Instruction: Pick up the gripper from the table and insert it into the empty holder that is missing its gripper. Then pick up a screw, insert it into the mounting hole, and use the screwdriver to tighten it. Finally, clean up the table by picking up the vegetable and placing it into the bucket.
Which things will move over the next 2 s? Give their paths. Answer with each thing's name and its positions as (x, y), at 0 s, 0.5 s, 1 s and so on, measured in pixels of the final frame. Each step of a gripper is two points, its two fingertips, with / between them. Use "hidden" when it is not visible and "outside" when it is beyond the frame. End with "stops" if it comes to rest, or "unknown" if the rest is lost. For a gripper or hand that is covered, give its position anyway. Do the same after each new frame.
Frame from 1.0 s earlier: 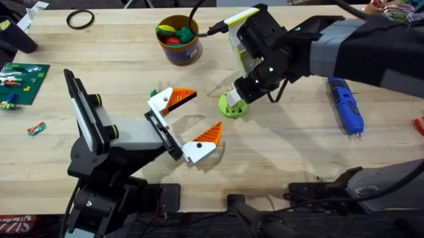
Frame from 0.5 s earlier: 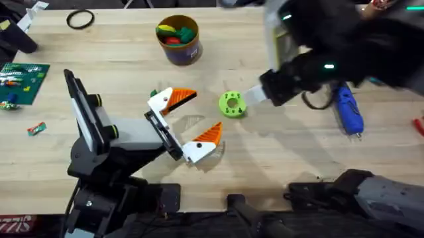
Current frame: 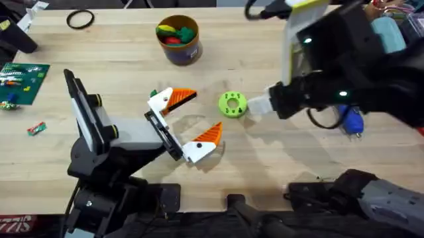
right gripper: (248, 101)/(251, 113) (226, 113)/(231, 122) (231, 110)/(235, 120) stops

